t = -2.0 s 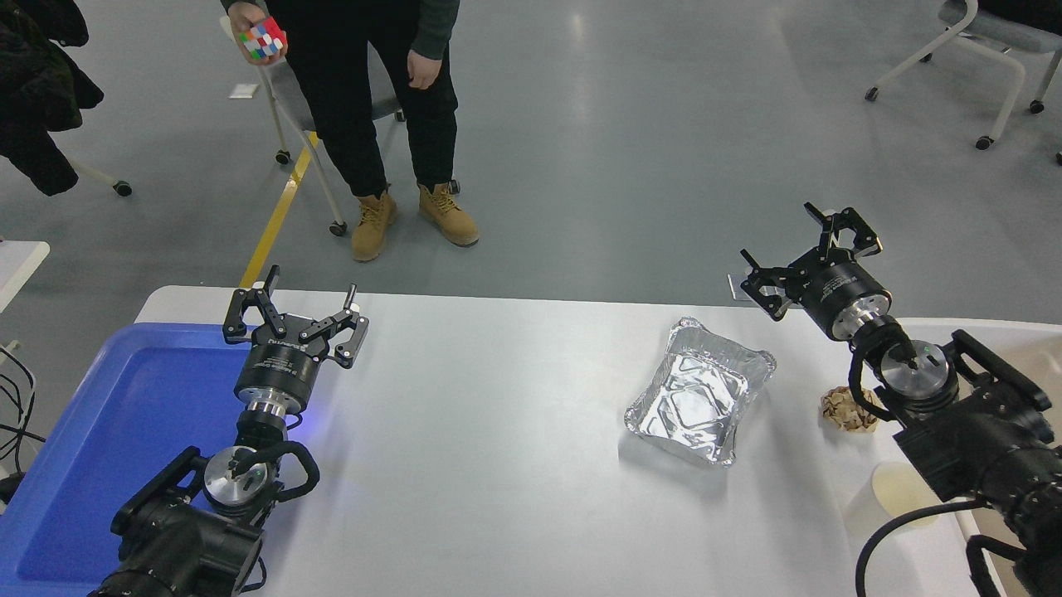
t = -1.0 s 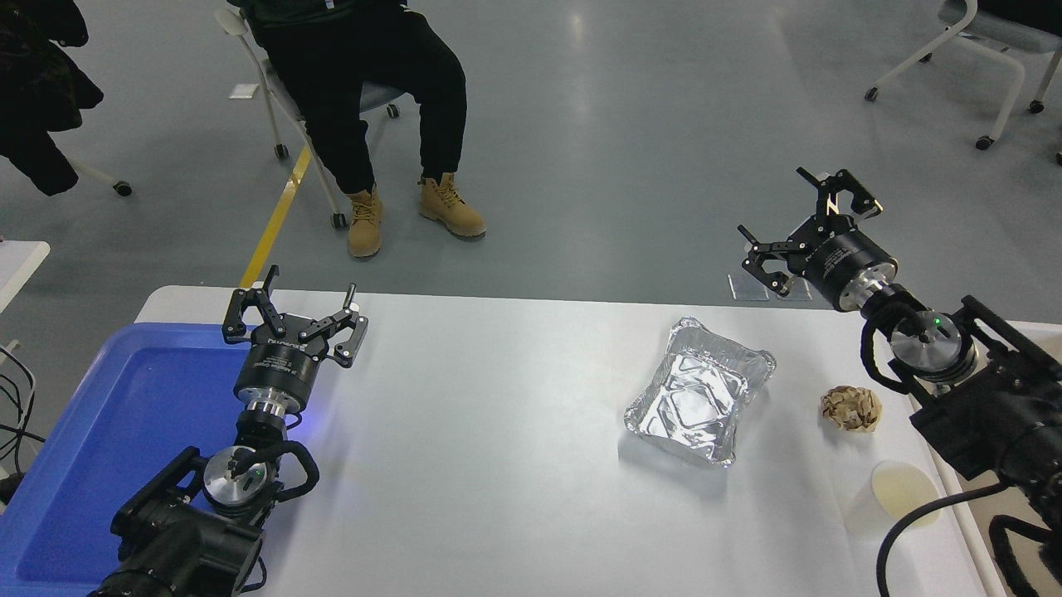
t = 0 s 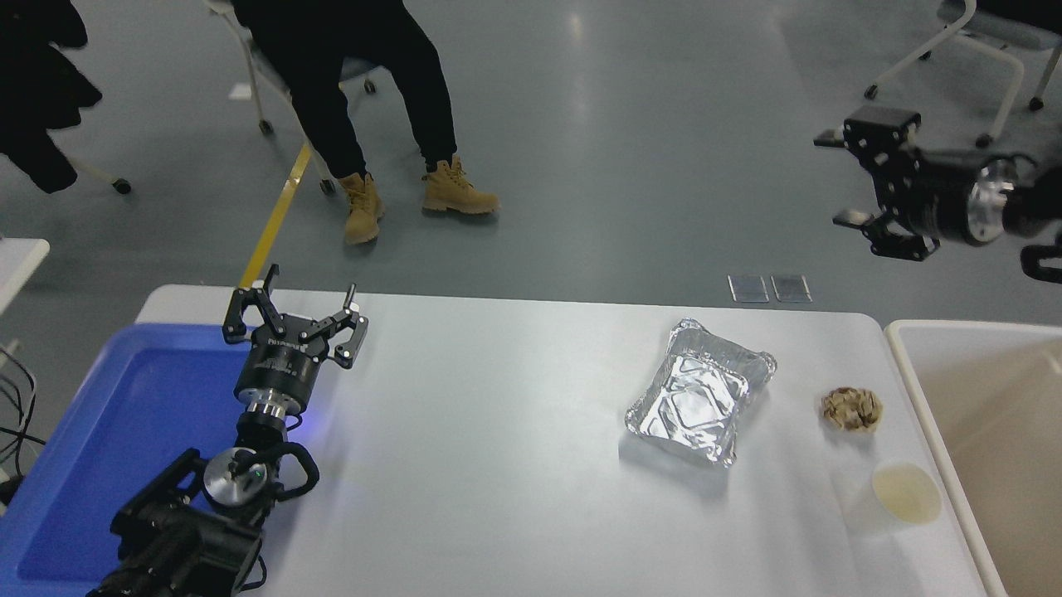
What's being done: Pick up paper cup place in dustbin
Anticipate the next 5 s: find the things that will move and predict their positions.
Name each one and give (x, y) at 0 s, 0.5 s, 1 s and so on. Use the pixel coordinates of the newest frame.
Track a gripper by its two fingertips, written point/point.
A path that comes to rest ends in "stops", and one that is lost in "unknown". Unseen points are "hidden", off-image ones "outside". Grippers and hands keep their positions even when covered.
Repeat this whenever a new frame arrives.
white paper cup: (891, 501) (891, 501) (891, 501) (891, 501) (891, 501) (891, 501) (891, 501) (902, 497) (919, 469) (938, 410) (954, 325)
right gripper: (833, 219)/(815, 141) (902, 271)/(846, 235) (929, 335)/(876, 335) (949, 420)/(920, 422) (920, 467)/(900, 465) (906, 488)/(889, 487) (907, 498)/(899, 493) (917, 494)/(912, 487) (938, 463)/(932, 457) (963, 404)/(957, 397) (985, 321)/(980, 311)

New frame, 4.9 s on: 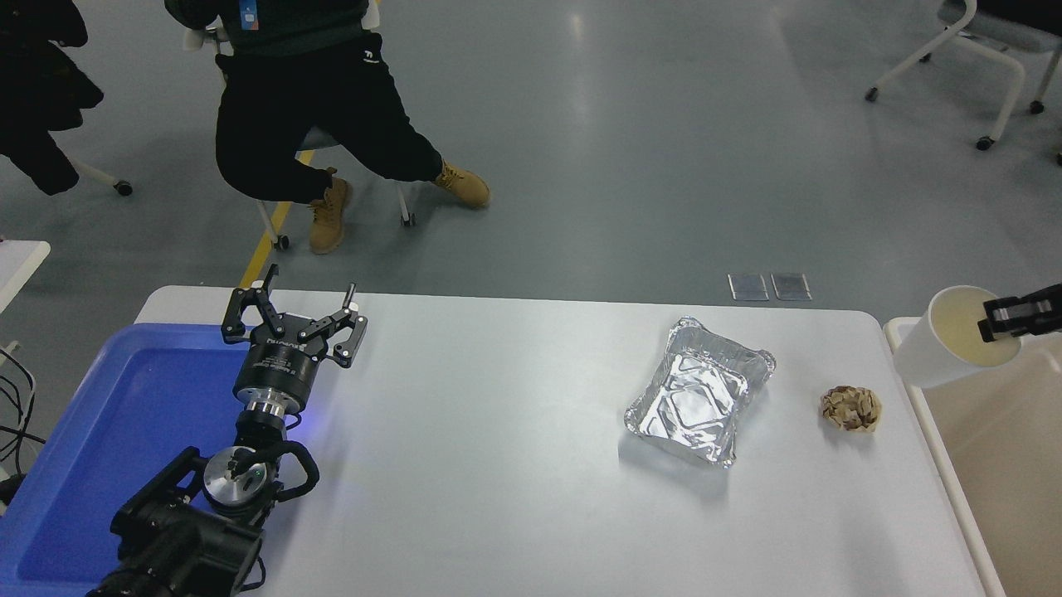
white paper cup: (954, 337) (953, 289) (959, 249) hidden hidden (1057, 443) (1042, 458) (997, 475) hidden hidden hidden
right gripper: (986, 333)/(981, 323) (984, 284)/(979, 274) (996, 254)/(992, 245) outside outside outside (1047, 483)/(1055, 469) (1018, 486)/(1030, 465) (1011, 459)/(1032, 393) (1038, 315)/(1023, 240) (977, 257)/(933, 198)

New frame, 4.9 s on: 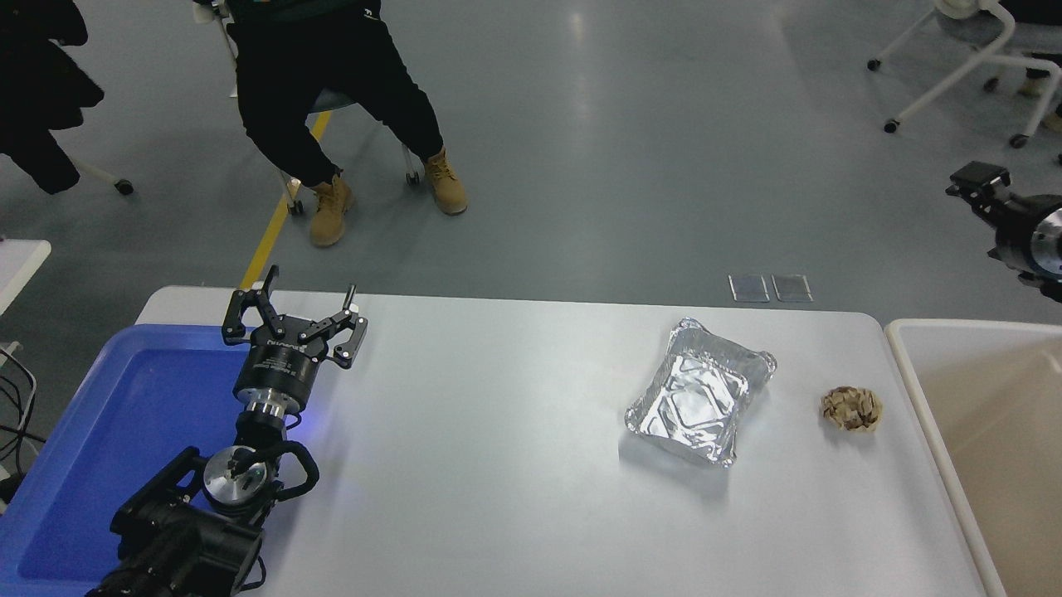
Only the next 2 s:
right gripper: (989, 254)/(948, 189) (909, 274)/(853, 245) (889, 310)/(812, 304) (937, 352)/(837, 352) (953, 363)/(846, 365)

